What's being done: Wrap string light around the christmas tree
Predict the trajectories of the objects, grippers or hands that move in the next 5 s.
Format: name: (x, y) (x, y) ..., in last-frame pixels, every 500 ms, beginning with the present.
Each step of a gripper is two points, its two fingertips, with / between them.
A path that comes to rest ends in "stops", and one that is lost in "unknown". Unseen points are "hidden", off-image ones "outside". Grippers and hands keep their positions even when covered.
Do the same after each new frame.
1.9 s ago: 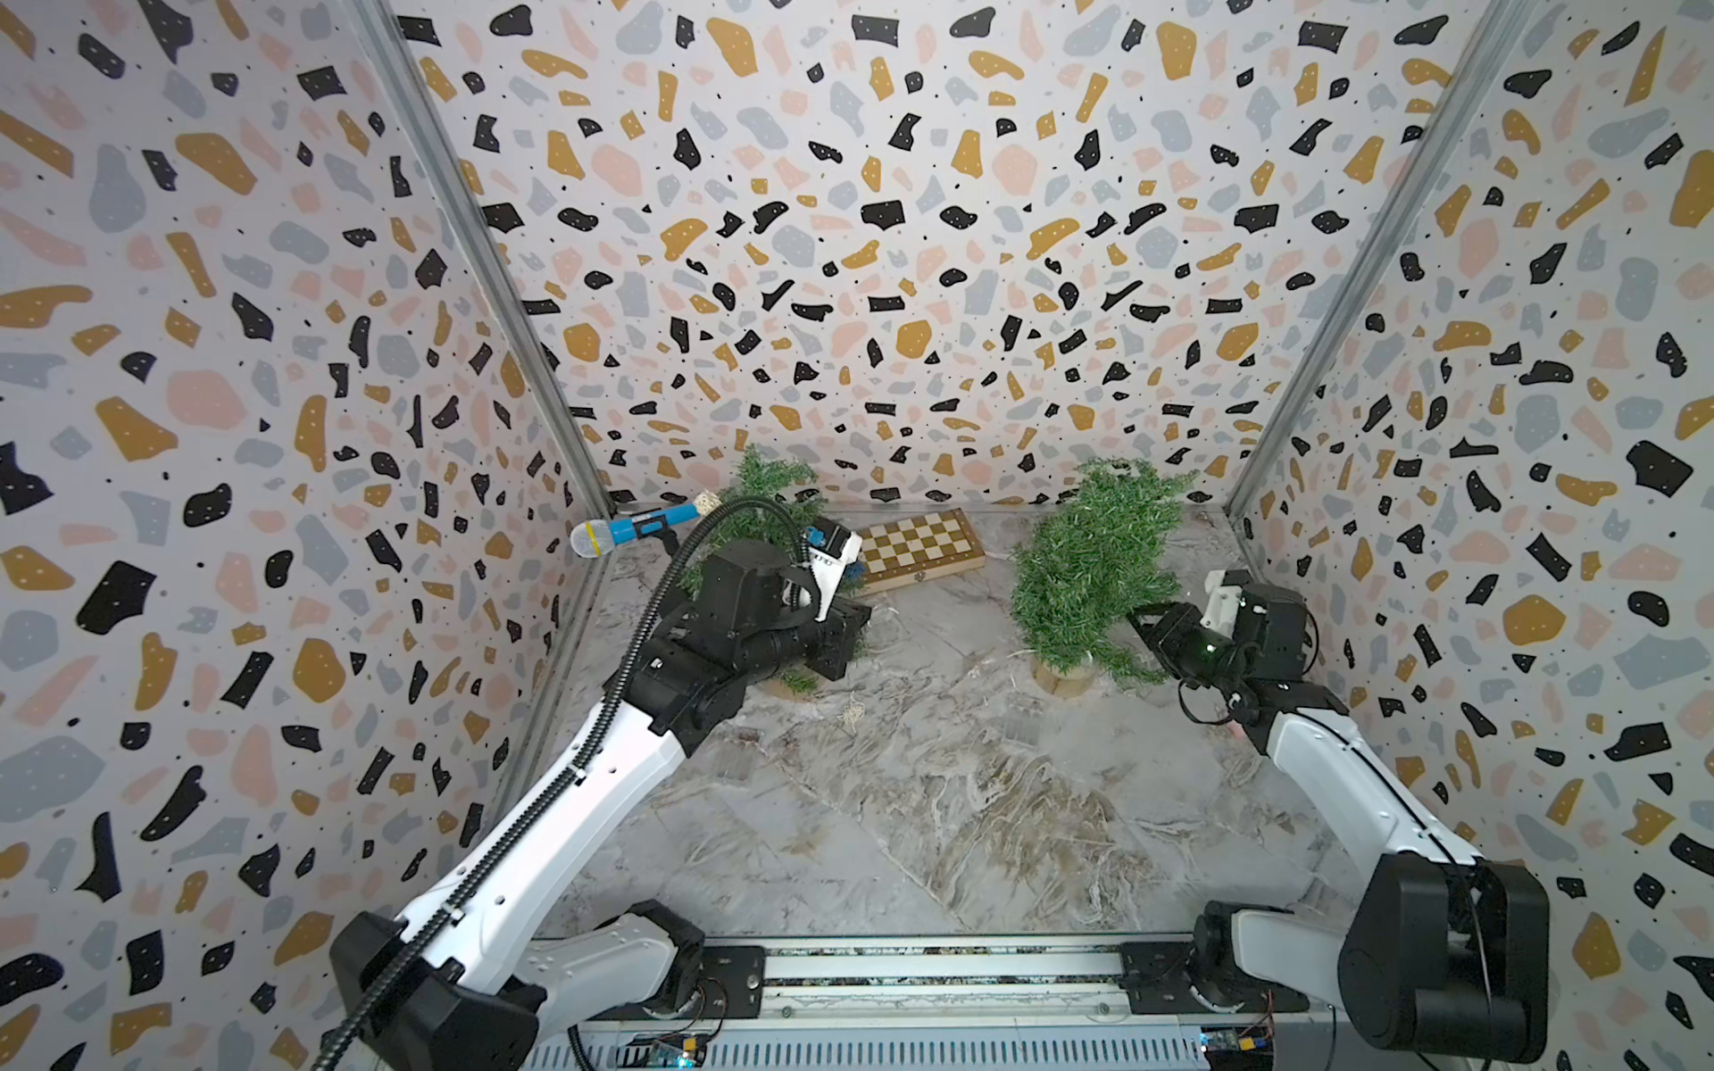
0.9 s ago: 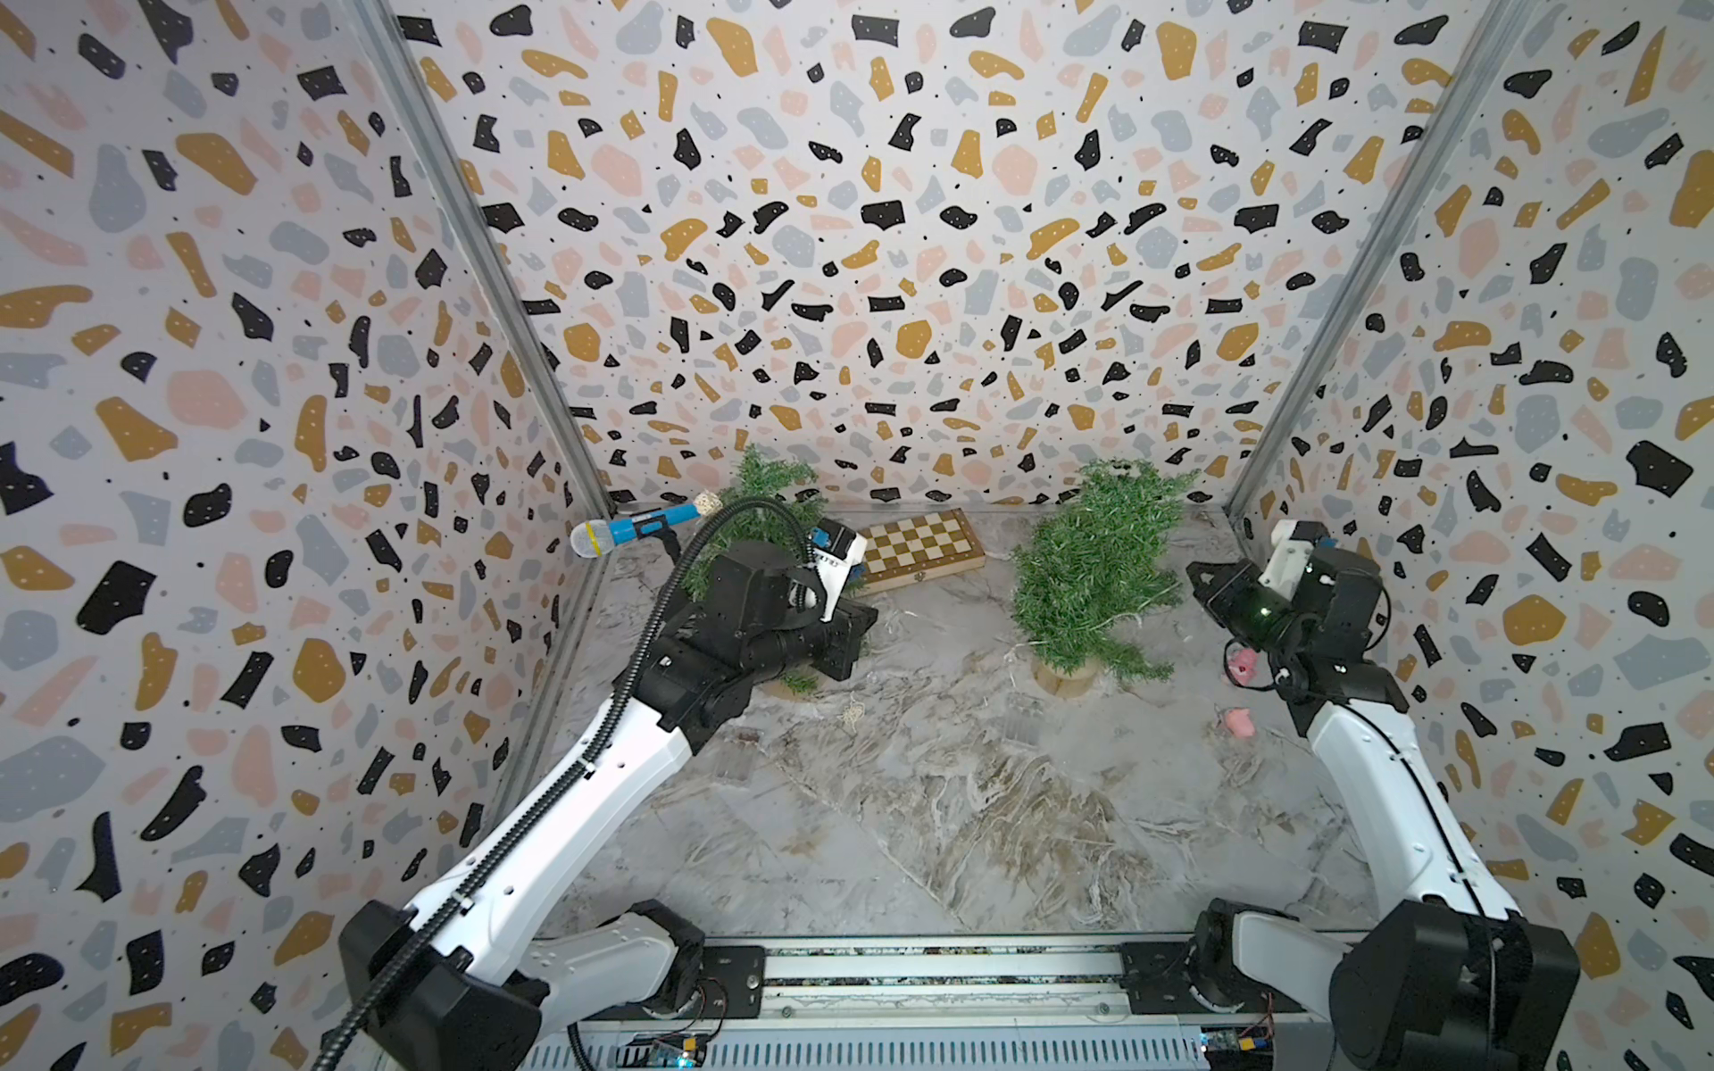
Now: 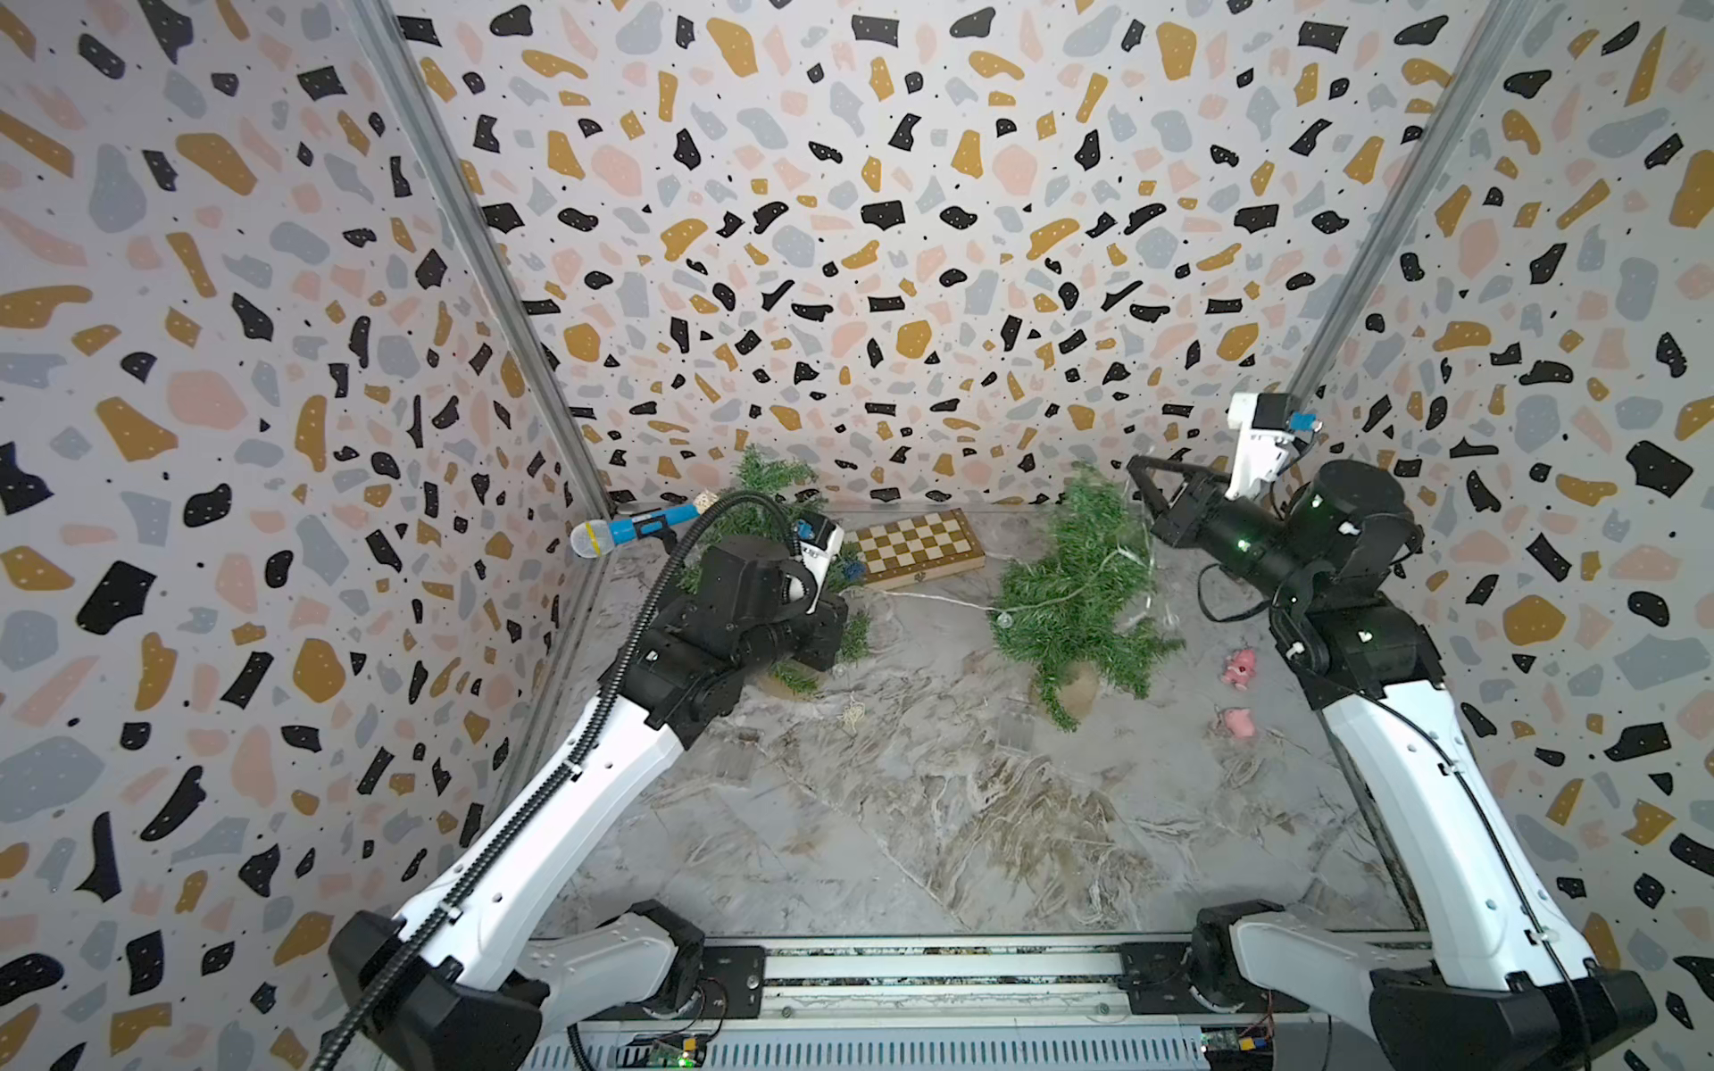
thin white string light: (1039, 600) (1020, 573) (1031, 608) (1063, 602) (1094, 597) (1113, 596) (1117, 597) (1119, 593) (1122, 591) (1103, 572) (1097, 583)
robot's left gripper: (842, 604)/(843, 604) (765, 597)/(766, 597) (752, 577)/(752, 577) (866, 592)/(867, 593) (1045, 605)/(1052, 612) (1088, 613)/(1107, 639) (1122, 631)/(1123, 631) (1099, 563)/(1100, 563) (1110, 608)/(1110, 609) (1039, 596)/(1040, 597) (1025, 631)/(1025, 631)
robot's right gripper: (1129, 462)/(1130, 462) (1117, 528)/(1146, 532) (1154, 528)/(1195, 534) (1153, 555)/(1179, 561) (1150, 553)/(1185, 562) (1137, 572)/(1164, 579) (1139, 569)/(1164, 576) (1139, 572)/(1170, 582) (1157, 563)/(1195, 573) (1147, 592)/(1184, 602) (1145, 597)/(1178, 595)

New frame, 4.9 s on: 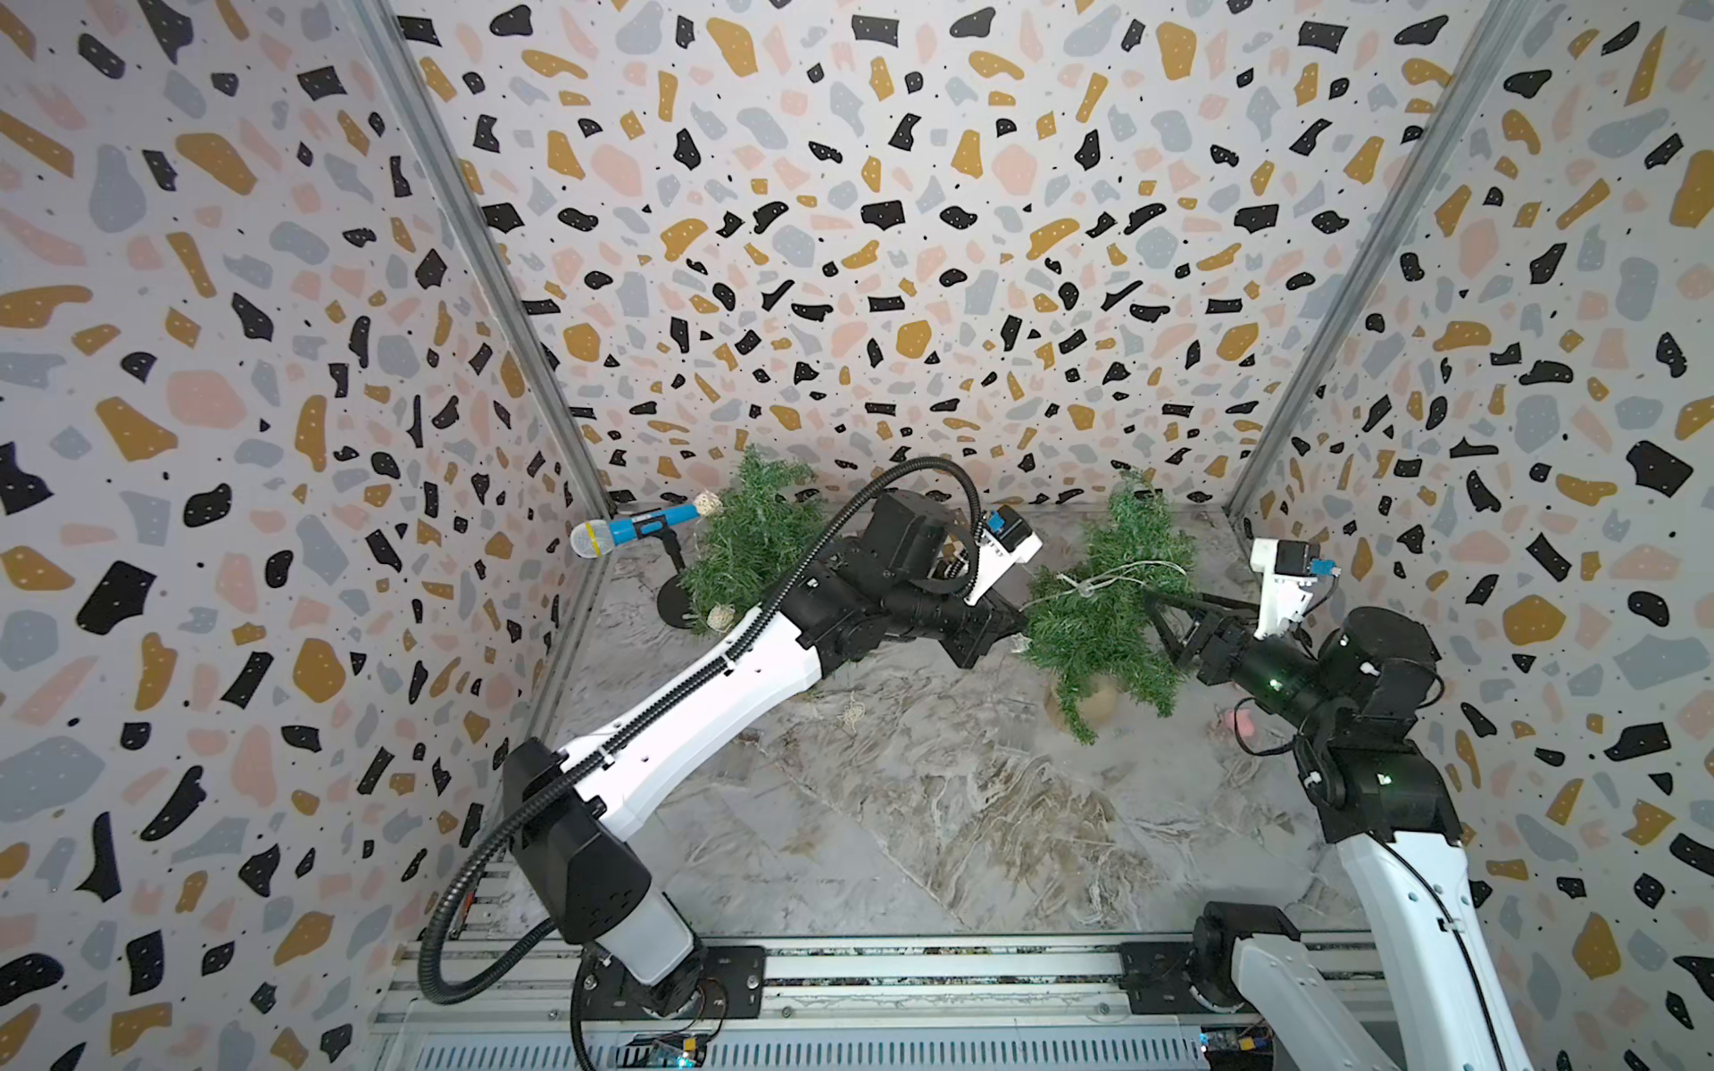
small christmas tree with tan base: (1106, 608) (1108, 608) (1093, 608) (1019, 624) (983, 627) (977, 621) (977, 621) (977, 621) (978, 621) (986, 613) (1028, 592)
thin white string light: (1098, 581) (1092, 597) (1075, 610) (1006, 615) (974, 615) (972, 613) (972, 613) (972, 613) (973, 613) (977, 605) (1002, 576)
robot's left gripper: (1025, 625)/(1026, 625) (1016, 659)/(1016, 660) (979, 666)/(979, 666) (989, 665)/(989, 665) (1032, 636)/(1032, 636) stops
robot's right gripper: (1145, 596)/(1179, 595) (1179, 591)/(1218, 603) (1174, 598)/(1213, 612) (1119, 579)/(1162, 579) (1068, 635)/(1111, 637) (1058, 648)/(1102, 638) (1065, 640)/(1115, 632) (1059, 630)/(1104, 638) (1063, 636)/(1098, 648) (1075, 638)/(1096, 650) (1099, 657)/(1111, 675)

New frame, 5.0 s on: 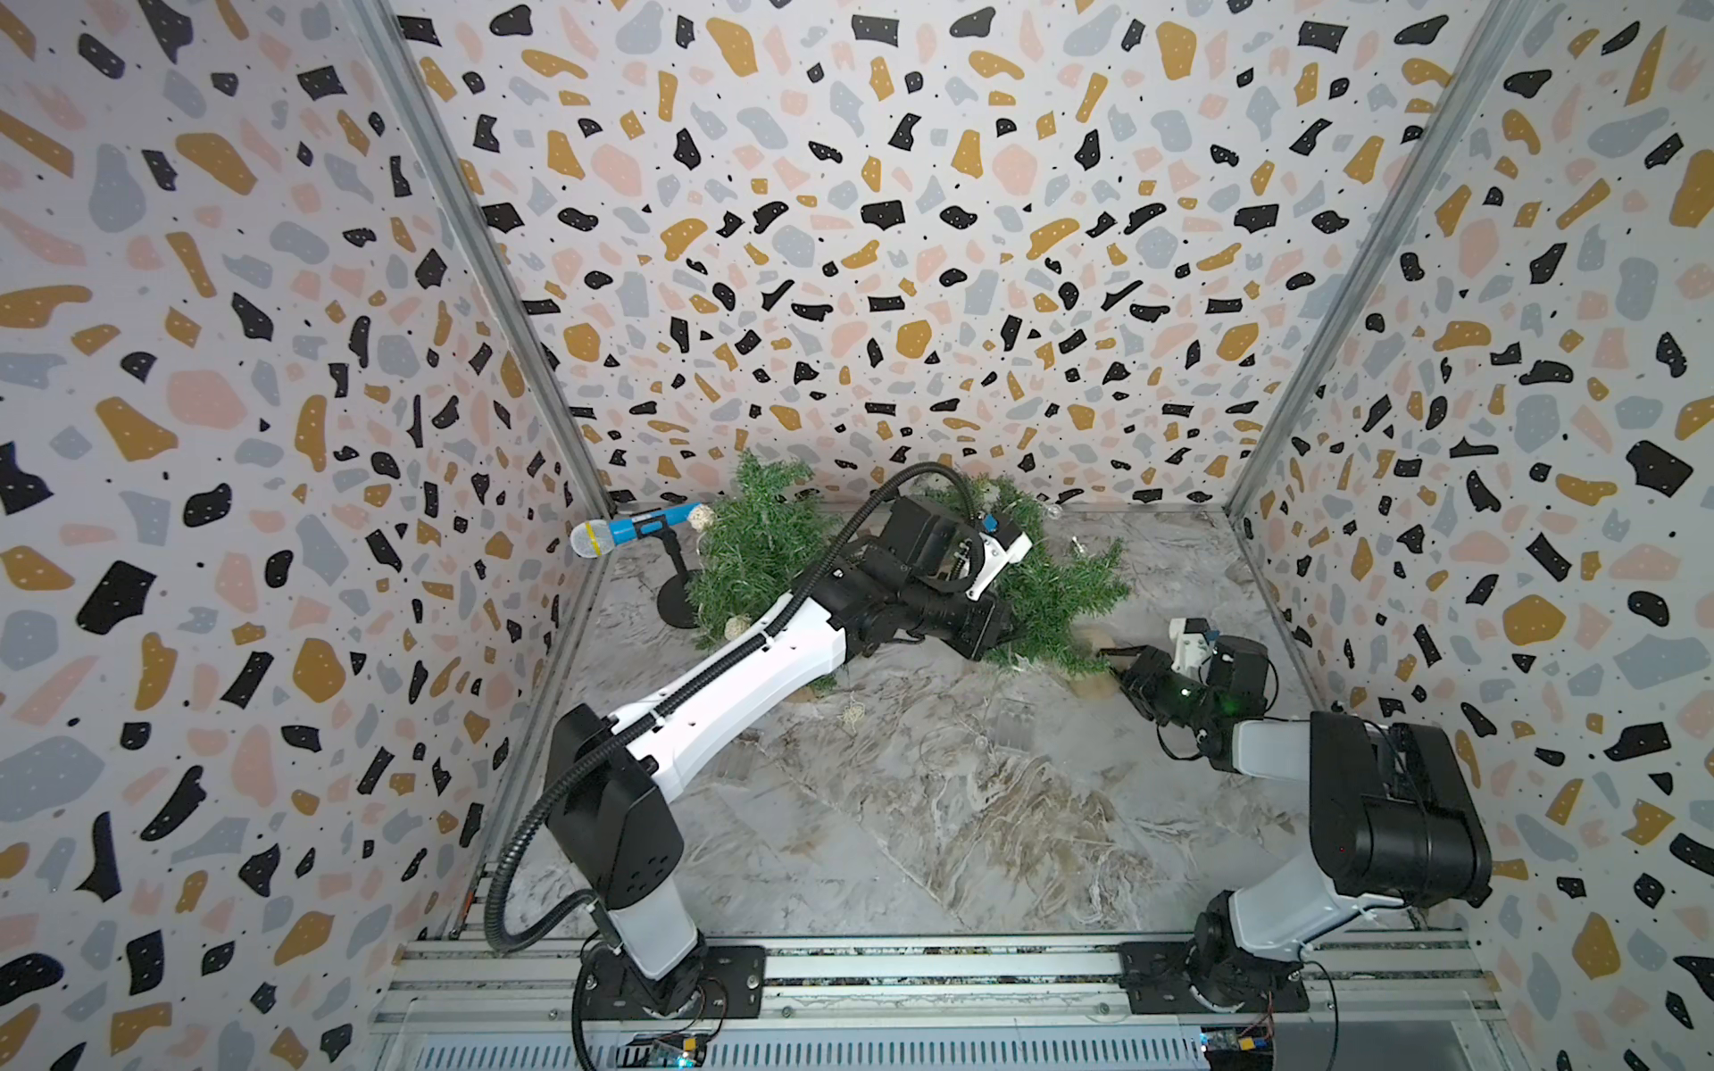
small christmas tree with tan base: (1028, 592) (1045, 576) (1090, 584) (1136, 592) (1138, 589) (1135, 587) (1135, 586) (1138, 587) (1137, 588) stops
thin white string light: (1002, 576) (1023, 565) (1070, 593) (1117, 621) (1110, 606) (1110, 601) (1115, 600) (1121, 601) (1112, 608) (1101, 612) (1085, 608)
robot's left gripper: (1025, 635)/(1025, 635) (1011, 679)/(1012, 679) (1017, 680)/(1018, 681) (1022, 677)/(1023, 677) (1028, 684)/(1028, 685) (1037, 692)/(1037, 692) (1056, 718)/(1057, 719) (1082, 672)/(1082, 672) (1043, 708)/(1044, 709) (968, 699)/(1001, 723) (939, 745)/(977, 765)
robot's right gripper: (1099, 657)/(1111, 675) (1105, 668)/(1114, 689) (1117, 675)/(1129, 704) (1123, 678)/(1139, 714) (1157, 683)/(1182, 721) (1180, 600)/(1224, 622) (1168, 573)/(1224, 579) (1166, 575)/(1217, 584) (1169, 571)/(1222, 580) (1137, 575)/(1190, 576) (1115, 580)/(1167, 577)

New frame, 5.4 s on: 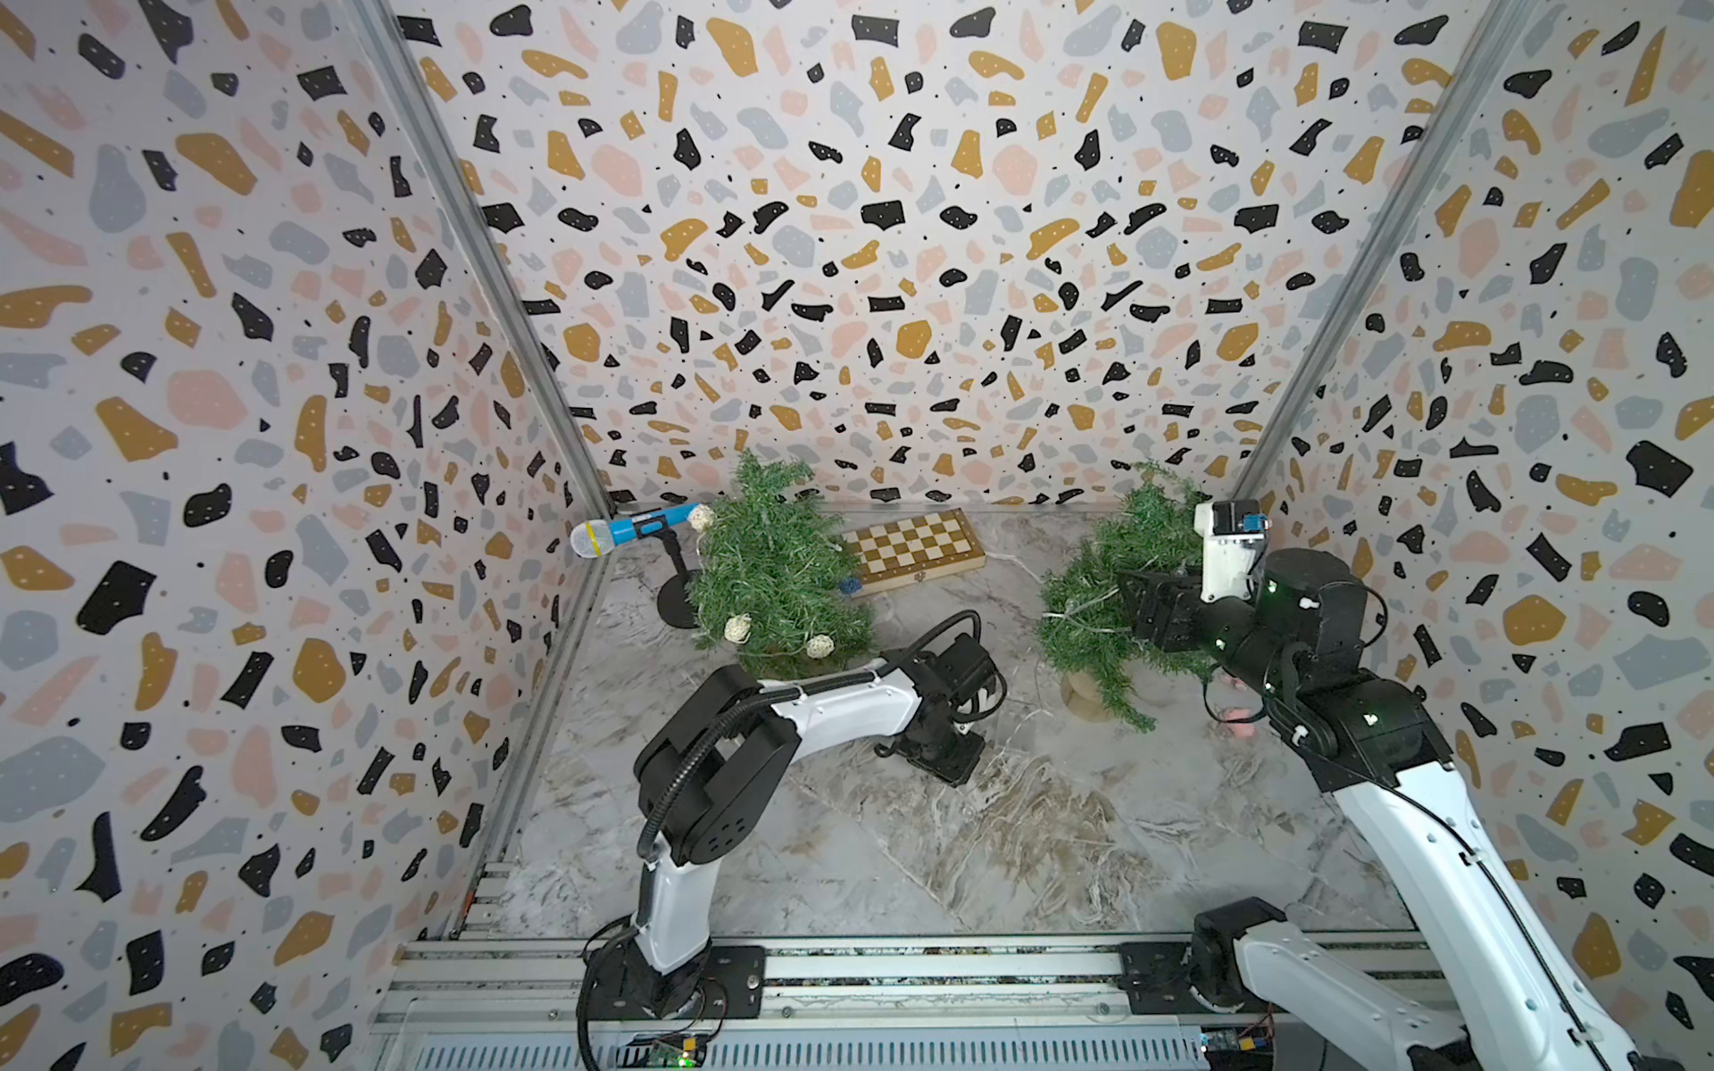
robot's left gripper: (948, 769)/(967, 780) (956, 692)/(957, 692) (955, 509)/(956, 510) (991, 458)/(992, 458) (1017, 445)/(1017, 445) (1053, 455)/(1054, 455) (1083, 470)/(1083, 470) (1066, 465)/(1066, 465) (1073, 483)/(1073, 484) (1082, 490)/(1082, 491) (1095, 499)/(1095, 499)
robot's right gripper: (1118, 576)/(1173, 573) (1155, 559)/(1217, 559) (1246, 488)/(1313, 507) (1258, 511)/(1297, 548) (1158, 563)/(1185, 592) (1118, 578)/(1143, 601) (1200, 475)/(1235, 497) (1114, 501)/(1143, 496) (1080, 516)/(1102, 493) (1058, 524)/(1076, 493) (1060, 511)/(1078, 481)

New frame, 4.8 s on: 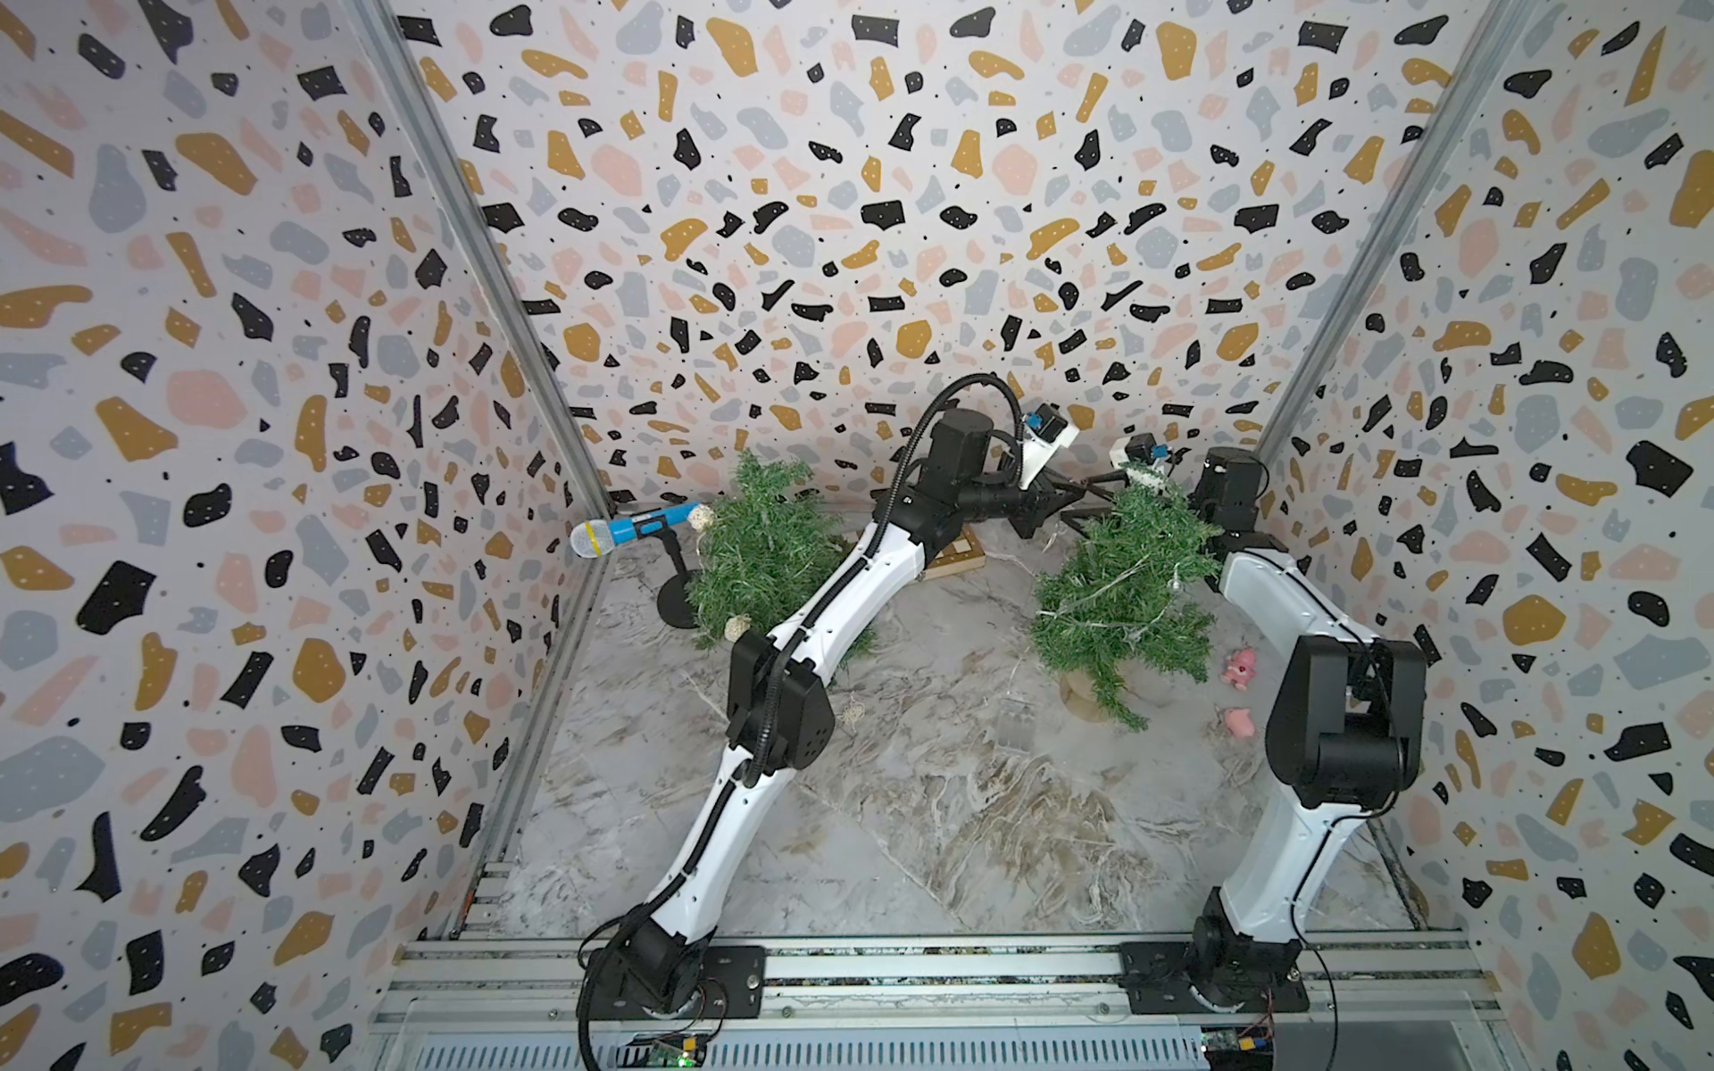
robot's left gripper: (1093, 496)/(1093, 497) (1093, 503)/(1096, 507) (1057, 490)/(1078, 511) (1023, 511)/(1046, 533) (1007, 526)/(1031, 546) (1059, 613)/(1079, 638) (1162, 682)/(1184, 728) (1193, 646)/(1222, 690) (1204, 674)/(1207, 678) (1139, 722)/(1139, 723) (1091, 697)/(1094, 700)
robot's right gripper: (1060, 514)/(1079, 484) (1068, 493)/(1073, 486) (1172, 446)/(1176, 445) (1281, 424)/(1285, 424) (1273, 470)/(1277, 470) (1256, 526)/(1260, 526) (1247, 502)/(1250, 504) (1218, 533)/(1221, 535) (1194, 561)/(1196, 564) (1181, 585)/(1198, 600) (1190, 564)/(1216, 584)

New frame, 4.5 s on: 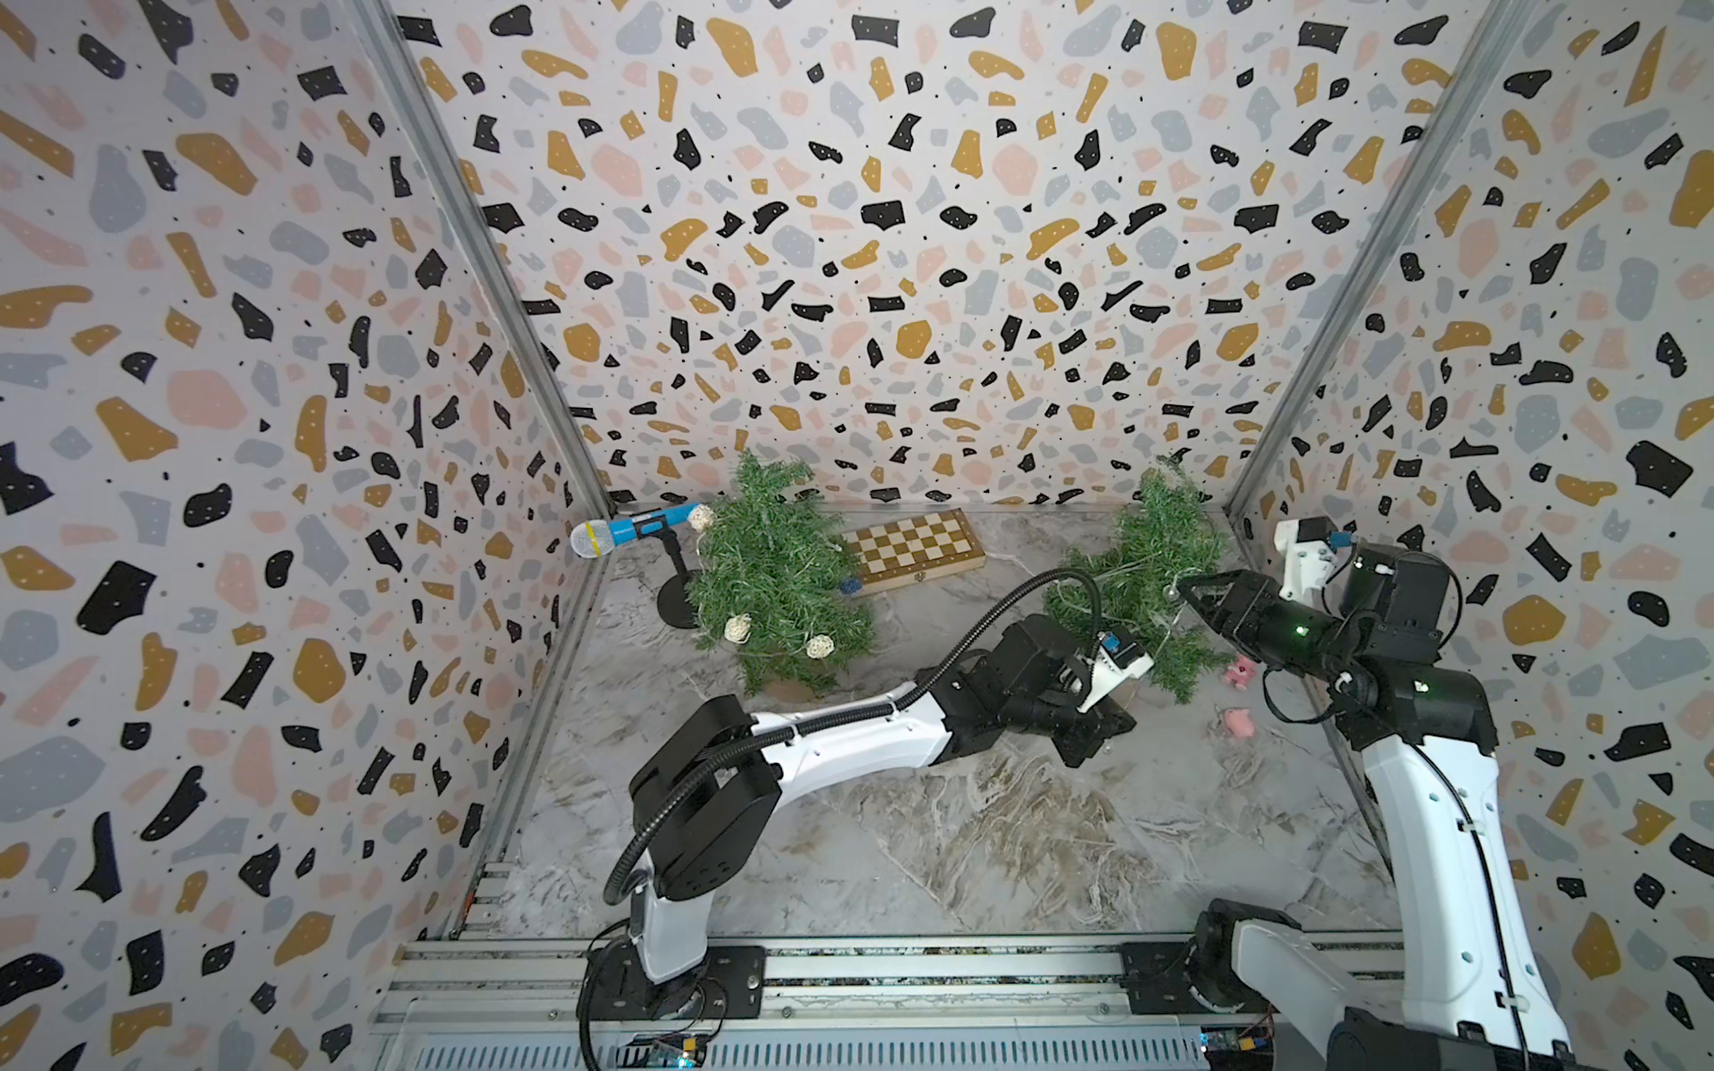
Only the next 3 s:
robot's left gripper: (1132, 724)/(1132, 725) (1092, 699)/(1096, 703) (1059, 697)/(1082, 720) (928, 636)/(966, 666) (647, 595)/(710, 589) (598, 699)/(656, 677) (626, 676)/(683, 658)
robot's right gripper: (1182, 583)/(1201, 600) (1190, 563)/(1217, 584) (1211, 553)/(1240, 575) (1247, 518)/(1278, 542) (1225, 613)/(1268, 643) (1157, 623)/(1212, 634) (1154, 651)/(1209, 659)

